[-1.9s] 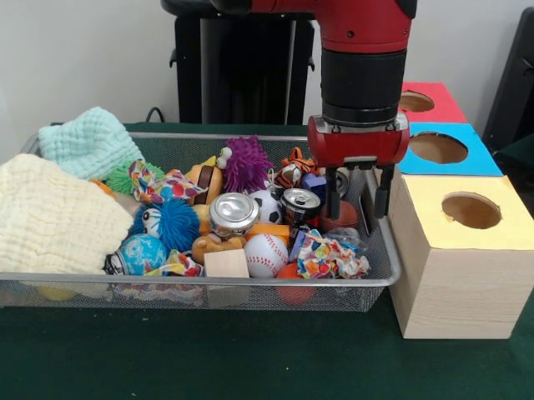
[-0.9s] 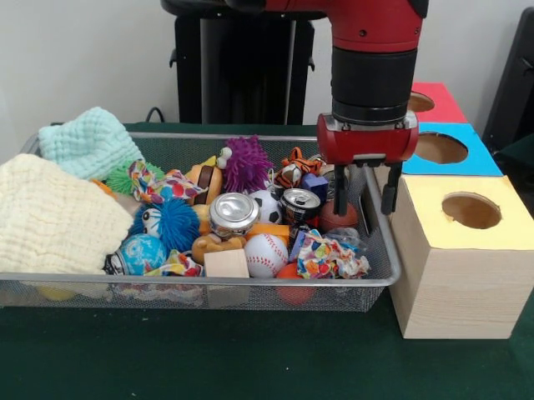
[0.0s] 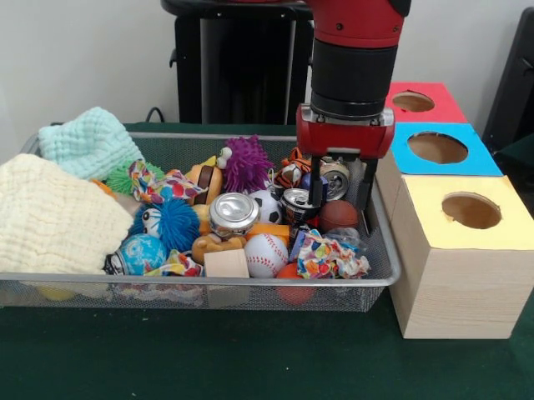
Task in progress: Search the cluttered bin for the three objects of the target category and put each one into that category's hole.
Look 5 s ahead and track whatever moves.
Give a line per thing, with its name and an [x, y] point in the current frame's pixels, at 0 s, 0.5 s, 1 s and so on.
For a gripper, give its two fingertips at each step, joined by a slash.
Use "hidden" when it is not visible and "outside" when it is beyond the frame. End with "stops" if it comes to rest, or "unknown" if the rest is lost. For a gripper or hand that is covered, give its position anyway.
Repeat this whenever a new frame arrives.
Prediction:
colorful dotted cloth: [330, 258] [330, 258] [330, 258] [330, 258] [330, 258] [330, 258] [330, 258] [330, 258] [331, 260] [332, 263] [332, 270]
gripper: [351, 208]/[317, 206] [333, 207]/[300, 204] [316, 214]/[284, 210] [317, 225]/[285, 221] [326, 227]/[293, 223] [346, 224]/[313, 221] [351, 222]/[318, 220] [352, 229]/[319, 227] [349, 242]/[317, 240] [347, 255]/[315, 254] [345, 275]/[312, 273]

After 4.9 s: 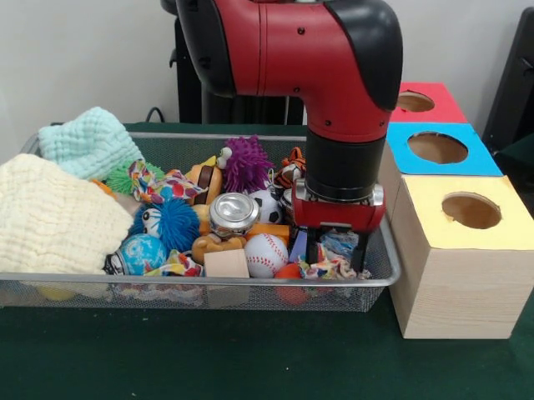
colorful dotted cloth: [332, 269] [331, 271] [331, 271] [342, 258] [348, 248] [344, 249] [340, 252] stops
gripper: [346, 265]/[313, 263] [343, 288]/[310, 286] [341, 293]/[308, 291] [348, 283]/[316, 282] [368, 248]/[336, 247] [368, 227]/[337, 226] [348, 220]/[348, 220] [357, 208]/[357, 208] [371, 206]/[340, 203] [367, 207]/[336, 204] [359, 214]/[329, 211]

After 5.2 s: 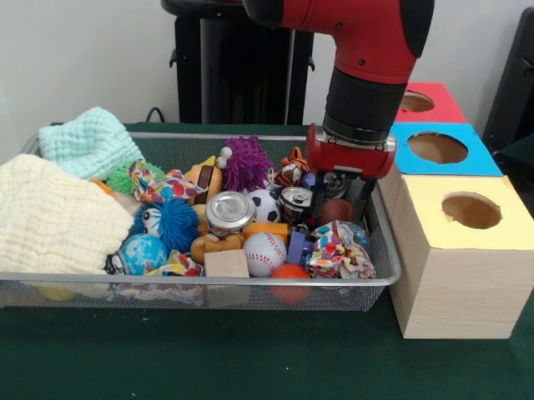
gripper: [347, 219]/[316, 215] [340, 222]/[310, 218] [338, 223]/[308, 219] [338, 224]/[308, 220] [343, 238]/[312, 236] [351, 240]/[320, 239] [359, 241]/[328, 240] [357, 243]/[327, 242] [356, 257]/[326, 256] [345, 273]/[325, 272] [338, 273]/[338, 273]

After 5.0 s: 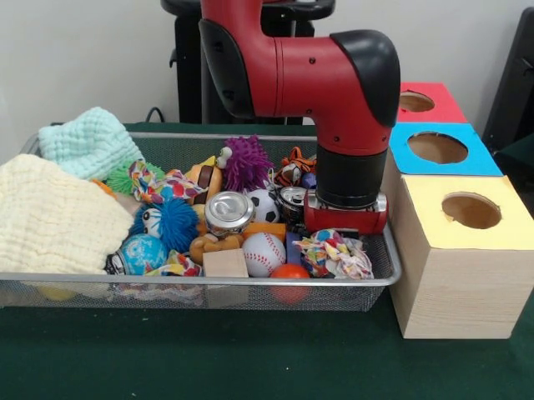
colorful dotted cloth: [335, 256] [331, 248] [325, 249] stops
gripper: [338, 273]/[338, 273] [347, 248]/[347, 248] [343, 192]/[343, 192] [347, 166]/[347, 166] [382, 168]/[350, 168] [396, 167]/[364, 167] [394, 167]/[362, 167] [390, 168]/[358, 167] [366, 170]/[334, 169] [336, 174]/[304, 172] [322, 188]/[292, 186]

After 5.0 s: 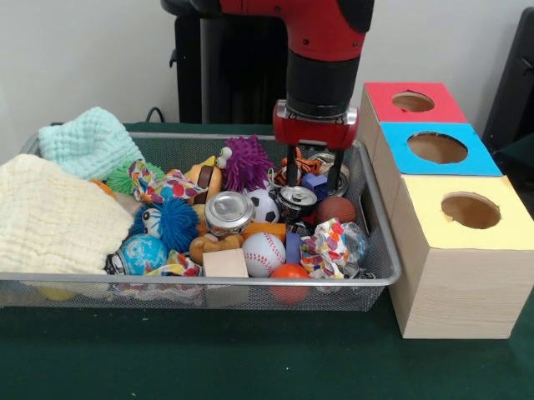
crushed clear plastic bottle: [349, 243] [349, 243] [349, 243] [349, 243] [349, 243] [349, 243] [349, 243] [347, 244] [340, 246] [339, 248] [345, 256]
gripper: [322, 188]/[293, 185] [309, 196]/[280, 194] [317, 197]/[288, 195] [335, 195]/[305, 194] [352, 193]/[322, 193] [362, 202]/[332, 202] [357, 215]/[327, 215] [353, 225]/[323, 225] [350, 237]/[320, 236] [346, 268]/[316, 267] [339, 277]/[313, 276]

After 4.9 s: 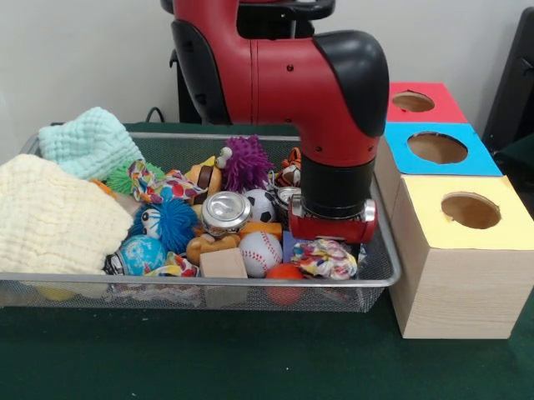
colorful dotted cloth: [324, 259] [320, 260] [294, 259] [219, 213] [171, 158] [140, 126] [111, 125] [67, 159] [69, 156] [75, 157] [80, 160]
silver can: [225, 213] [225, 213] [215, 211] hidden [214, 202] stops
white baseball: [260, 253] [260, 253] [248, 248] [242, 233] [246, 242] [249, 247] stops
orange ball: [285, 283] [284, 283] [266, 283] [265, 283] [269, 283] stops
purple toy block: [295, 248] [295, 248] [279, 248] [271, 248] [281, 249] [286, 250] stops
brown plush toy: [212, 248] [212, 248] [201, 247] [195, 245] stops
black and red can: [335, 283] [332, 284] [316, 280] [310, 271] [313, 274] stops
gripper: [341, 279]/[311, 277] [320, 280]/[320, 280] [298, 279]/[298, 279] [239, 243]/[239, 243] [163, 182]/[163, 182] [160, 156]/[160, 156] [128, 141]/[128, 141] [93, 136]/[70, 129] [103, 140]/[77, 133] [118, 146]/[91, 140] [149, 151]/[121, 147]

